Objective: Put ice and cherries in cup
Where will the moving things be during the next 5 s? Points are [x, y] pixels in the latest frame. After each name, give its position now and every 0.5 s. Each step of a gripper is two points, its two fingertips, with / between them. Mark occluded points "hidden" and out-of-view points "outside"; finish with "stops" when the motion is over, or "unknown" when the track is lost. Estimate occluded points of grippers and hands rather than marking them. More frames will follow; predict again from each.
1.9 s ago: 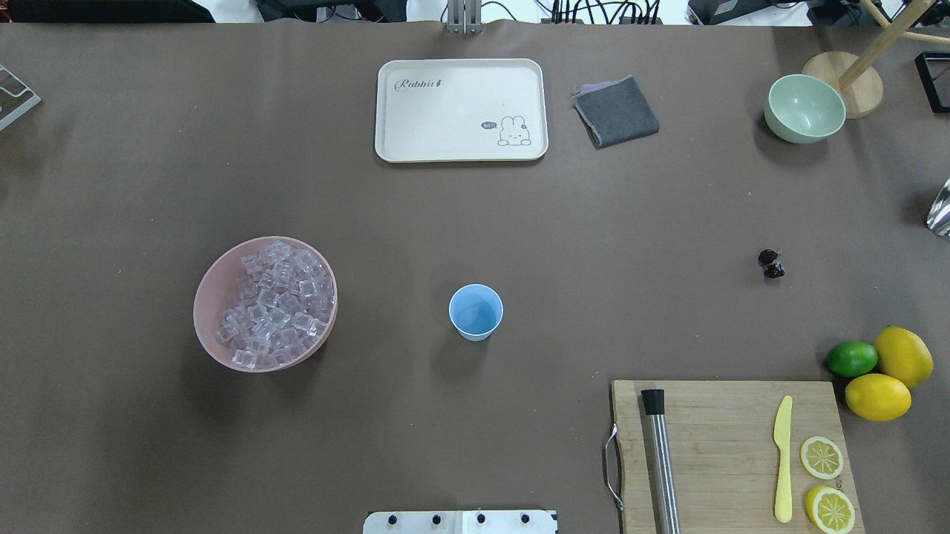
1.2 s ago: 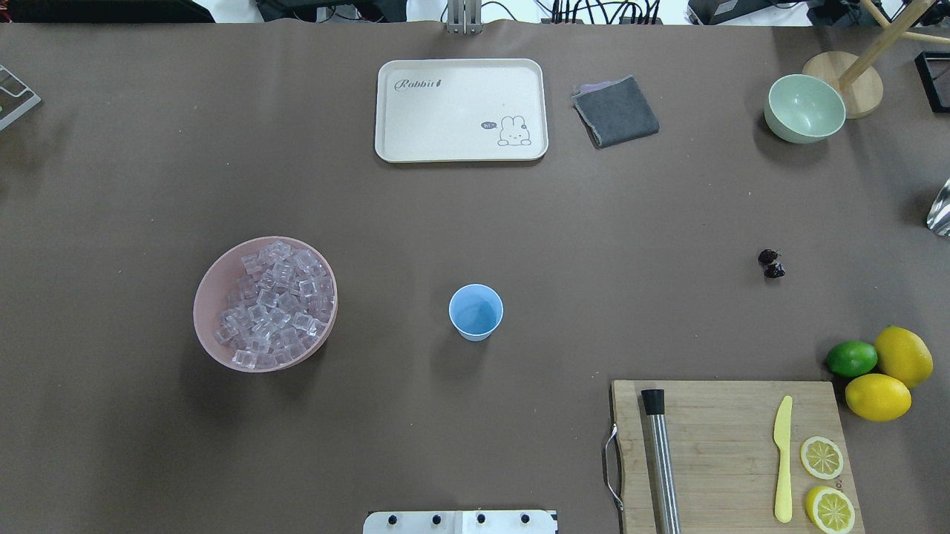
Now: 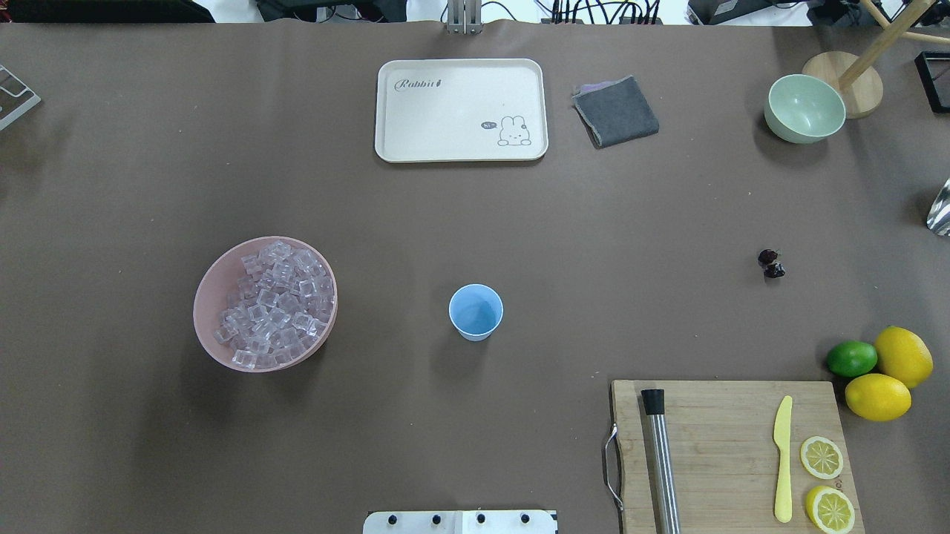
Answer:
clear ice cube: [245, 357] [245, 357] [245, 357] [245, 357] [245, 357] [245, 357] [245, 357] [245, 361] [245, 361] [275, 333] [357, 294]
robot's left gripper: outside outside outside [58, 185]/[104, 205] [177, 250]/[223, 273] [226, 310]/[267, 337] [226, 331]/[258, 352] [236, 346]/[259, 361] [245, 355]/[256, 363] [255, 323]/[267, 329] [351, 280]/[365, 281]
robot's right gripper: outside outside outside outside [917, 180]/outside [910, 182]/outside stops

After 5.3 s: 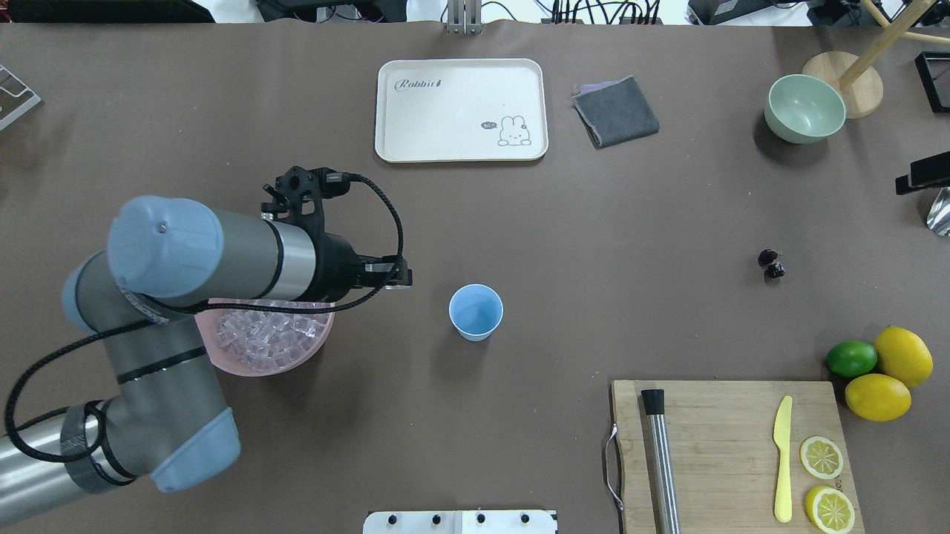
clear ice cube: [404, 282] [470, 310] [478, 314] stops
robot's left gripper: [393, 279]/[407, 279] [459, 309]/[474, 307] [464, 311]/[479, 309] [439, 316]/[489, 309] [400, 302]/[456, 311] [278, 277]/[332, 296] [218, 284]/[268, 308] [235, 306]/[283, 332] [237, 311]/[282, 335] [239, 312]/[282, 336] [256, 318]/[279, 331]

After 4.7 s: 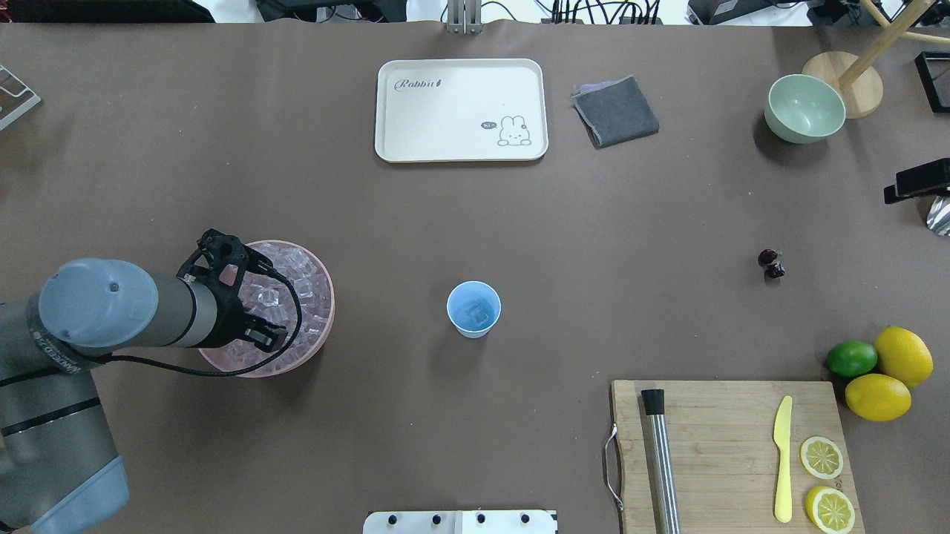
clear ice cube: [278, 340] [275, 337] [294, 315] [360, 293] [456, 284] [483, 293] hidden [465, 316] stops
robot's left gripper: [247, 315]/[282, 334] [257, 318]/[280, 330] [260, 307]/[283, 320] [336, 280]/[362, 283] [424, 287]/[451, 286] [457, 299]/[485, 296] [456, 305]/[498, 300] [424, 297]/[484, 292] [272, 237]/[338, 241] [43, 164]/[115, 183] outside
robot's right gripper: [889, 196]/outside [889, 196]/outside [889, 196]/outside [889, 195]/outside [887, 195]/outside [886, 196]/[949, 198] [882, 196]/[945, 198] [866, 193]/[927, 194] [839, 209]/[900, 207] [816, 232]/[873, 226] [787, 243]/[825, 238]

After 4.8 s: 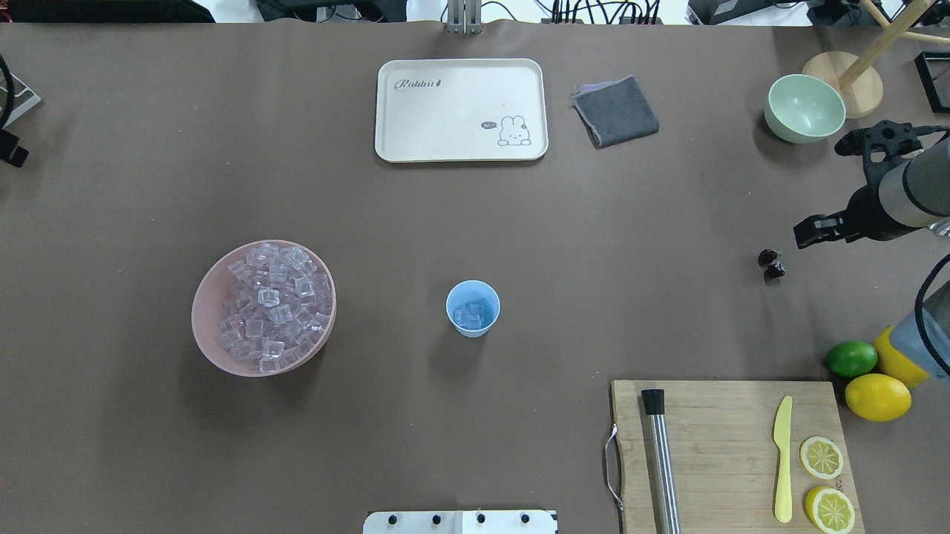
pair of dark cherries: [772, 264] [772, 264] [772, 264] [766, 264] [741, 252] [617, 267] [505, 294] [473, 313] [469, 315] stops
robot's left gripper: outside/[19, 160] outside outside outside outside outside outside outside outside outside outside
robot's right gripper: [797, 242]/[844, 236] [769, 251]/[797, 247] [767, 262]/[788, 258] [773, 259]/[774, 258] [731, 244]/[733, 244] [612, 255]/[613, 255] [505, 293]/[506, 293] [470, 306]/[473, 306] [457, 297]/[493, 300] [467, 254]/[533, 260] [576, 193]/[642, 195]

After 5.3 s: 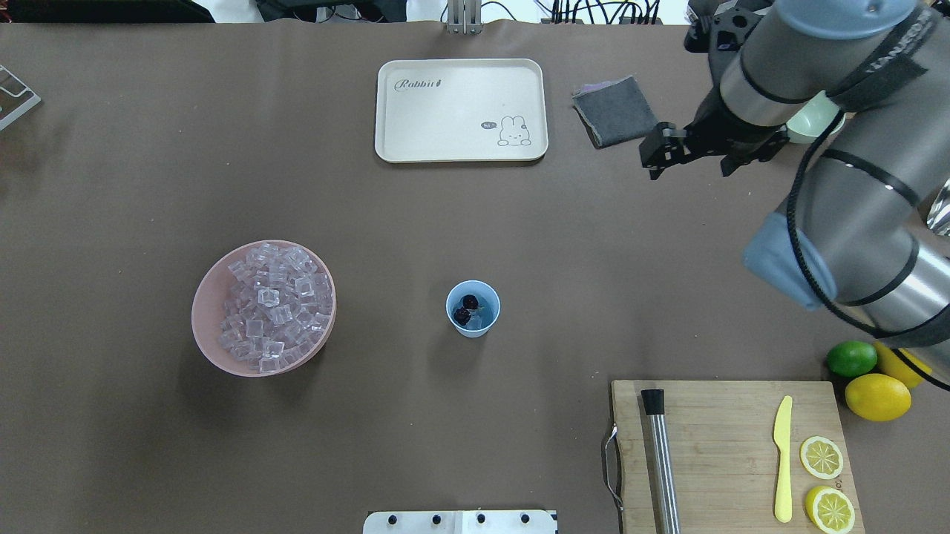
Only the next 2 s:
robot's right gripper: [657, 173]/[723, 169] [846, 170]/[912, 156] outside outside outside

